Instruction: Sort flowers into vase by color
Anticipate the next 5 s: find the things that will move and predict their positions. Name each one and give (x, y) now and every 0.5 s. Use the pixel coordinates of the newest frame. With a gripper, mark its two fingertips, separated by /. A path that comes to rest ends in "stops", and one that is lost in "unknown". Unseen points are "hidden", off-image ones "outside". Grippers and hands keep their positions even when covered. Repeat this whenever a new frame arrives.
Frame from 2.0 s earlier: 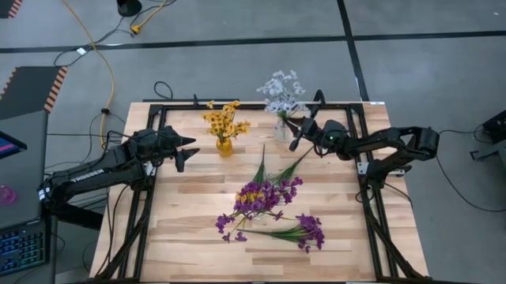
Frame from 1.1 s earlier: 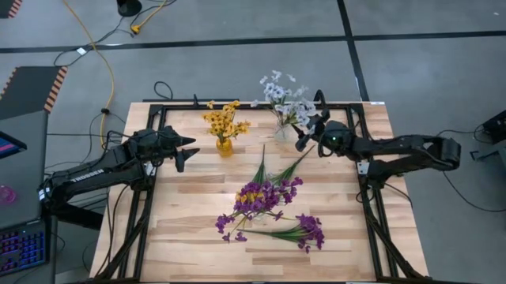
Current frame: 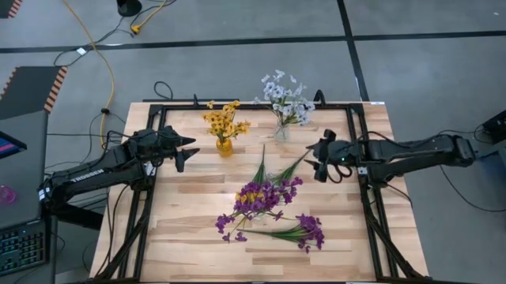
white flower bunch: (277, 179) (277, 179) (277, 179) (280, 177) (282, 174) (283, 175) (283, 177) (284, 178) (294, 160) (304, 141) (308, 140)
yellow flower bunch: (255, 185) (255, 185) (255, 184) (255, 182) (255, 180) (259, 179) (265, 179) stops
robot's right gripper: (303, 160)/(306, 148) (295, 178)/(296, 166) (293, 177)/(291, 166) (294, 174)/(291, 163) (298, 172)/(297, 169) (310, 175)/(310, 175) (320, 167)/(320, 166) (318, 163)/(318, 162) (326, 156)/(326, 155) (328, 139)/(328, 138) (308, 146)/(308, 145)

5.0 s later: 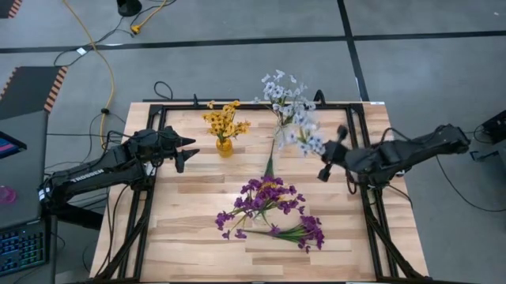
white flower bunch: (308, 140) (303, 135) (297, 130) (294, 126) (296, 120) (295, 118) (297, 118) (297, 116) (296, 108) (294, 107) (290, 110)
robot's right gripper: (308, 146)/(308, 145) (294, 135)/(294, 134) (286, 121)/(287, 120) (287, 116)/(287, 116) (289, 114)/(289, 113) (287, 116)/(288, 115) (286, 118)/(287, 118) (287, 118)/(288, 117) (287, 111)/(288, 111) (286, 116)/(287, 115) (286, 120)/(287, 119)

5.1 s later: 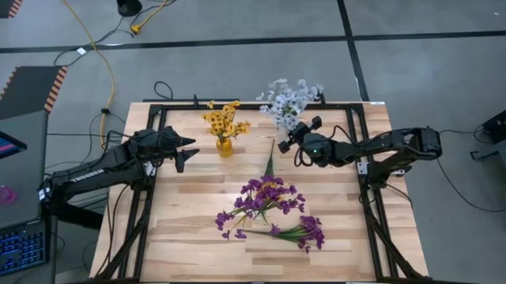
white flower bunch: (289, 110) (289, 112) (287, 117) (295, 118) (295, 119) (295, 121) (293, 120) stops
robot's right gripper: (286, 121)/(287, 120) (285, 122)/(289, 119) (284, 123)/(293, 117) (294, 123)/(303, 117) (293, 127)/(302, 121) (296, 126)/(305, 120) (301, 126)/(311, 119) (304, 148)/(311, 140) (303, 167)/(307, 157) (297, 183)/(296, 171) (283, 184)/(279, 173)

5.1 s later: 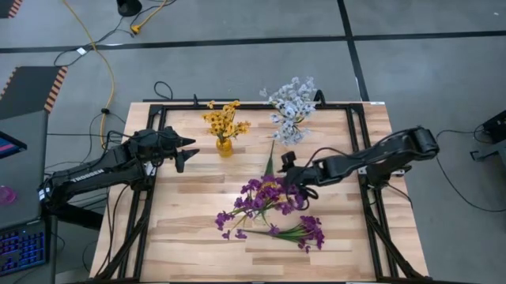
yellow flower bunch: (268, 177) (269, 177) (270, 177) (270, 177) (270, 177) (270, 176) (269, 176) (267, 177) (264, 178) (261, 179) (257, 180)
robot's right gripper: (281, 182)/(277, 171) (275, 174)/(271, 165) (273, 170)/(269, 162) (273, 171)/(267, 163) (272, 171)/(267, 163) (272, 172)/(268, 166) (268, 172)/(266, 167) (268, 170)/(268, 170) (272, 170)/(272, 170) (273, 172)/(273, 171) (268, 170)/(268, 170)

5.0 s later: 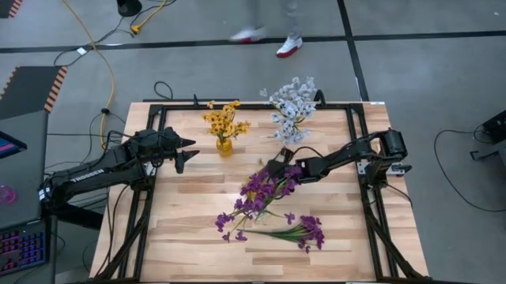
yellow flower bunch: (257, 180) (249, 177) (245, 172) (242, 168) (242, 168) (241, 166) (241, 164) (240, 163) (238, 165) stops
robot's left gripper: (196, 143)/(199, 151) (197, 144)/(199, 152) (201, 159)/(202, 168) (206, 177)/(205, 186) (217, 185)/(218, 195) (230, 190)/(233, 196) (243, 190)/(248, 194) (241, 177)/(247, 180) (247, 174)/(252, 176) (245, 174)/(250, 175) (244, 172)/(249, 173)
robot's right gripper: (268, 170)/(268, 170) (261, 167)/(261, 167) (258, 165)/(258, 164) (257, 163)/(257, 163) (257, 163)/(257, 163) (257, 163)/(257, 163) (256, 163)/(256, 162) (254, 165)/(254, 164) (252, 171)/(252, 170) (252, 175)/(252, 175) (252, 177)/(252, 177)

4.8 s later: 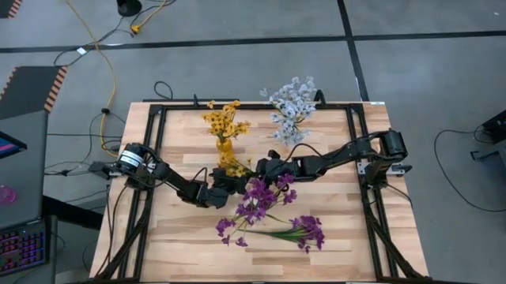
yellow flower bunch: (237, 166) (236, 166) (236, 166) (235, 164) (234, 162) (233, 163) (227, 156) (206, 141) (191, 132) (186, 128) (181, 127)
robot's left gripper: (244, 174)/(250, 174) (244, 172)/(249, 172) (245, 172)/(249, 172) (246, 172)/(248, 172) (245, 172)/(246, 172) (245, 175)/(245, 175) (237, 170)/(238, 170) (216, 151)/(216, 152) (199, 135)/(199, 135) (193, 131)/(194, 131) (190, 130)/(191, 130)
robot's right gripper: (252, 176)/(252, 176) (251, 178)/(251, 178) (249, 179)/(250, 179) (249, 180)/(250, 178) (250, 184)/(252, 175) (255, 187)/(258, 177) (257, 187)/(260, 177) (257, 187)/(259, 177) (256, 187)/(259, 177) (250, 178)/(254, 168) (245, 167)/(250, 158)

